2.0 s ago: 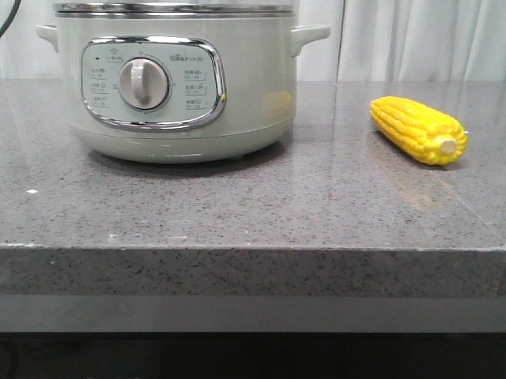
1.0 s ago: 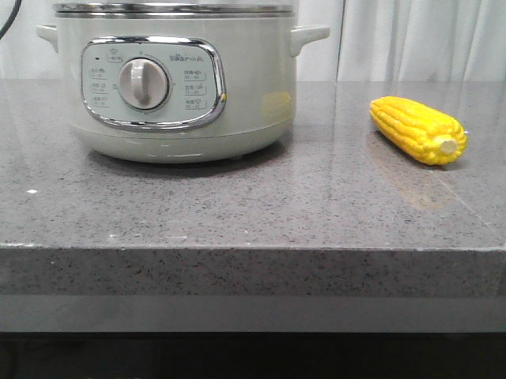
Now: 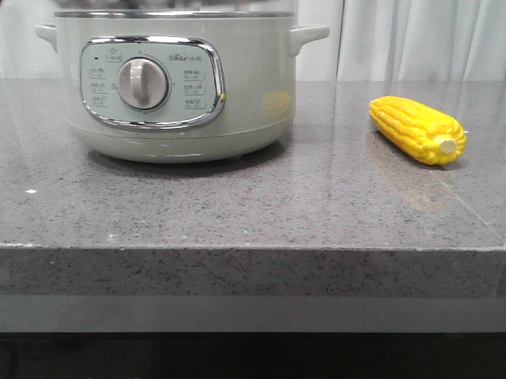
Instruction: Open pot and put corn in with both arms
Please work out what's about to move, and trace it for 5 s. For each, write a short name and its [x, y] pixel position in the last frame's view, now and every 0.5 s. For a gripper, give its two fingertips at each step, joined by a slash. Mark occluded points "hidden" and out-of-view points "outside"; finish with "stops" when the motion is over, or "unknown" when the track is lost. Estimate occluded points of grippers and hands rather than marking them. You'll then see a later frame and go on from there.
yellow corn cob: [417, 131] [417, 131] [417, 131] [417, 131] [417, 131] [417, 131] [419, 114] [422, 86] hidden hidden hidden
right gripper: outside outside outside outside outside [411, 107]/[460, 103] [407, 98]/[453, 92] [399, 83]/[442, 75] outside outside [184, 12]/[227, 15]

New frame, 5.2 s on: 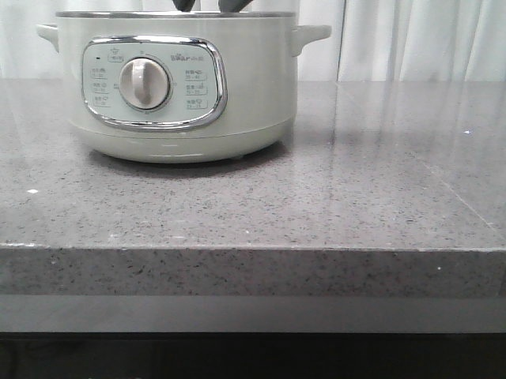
glass pot lid with steel rim: hidden hidden hidden hidden hidden hidden hidden hidden [191, 3] [189, 3] [179, 3]
right gripper: [184, 12]/[227, 15] [176, 5]/[218, 13] [169, 0]/[211, 12] outside outside outside outside outside outside outside outside

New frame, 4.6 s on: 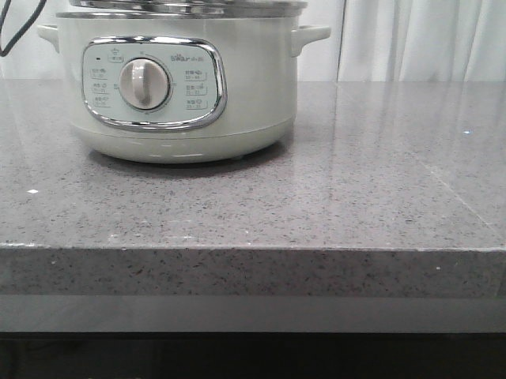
glass pot lid with steel rim: [188, 3] [177, 3] [170, 2] stops

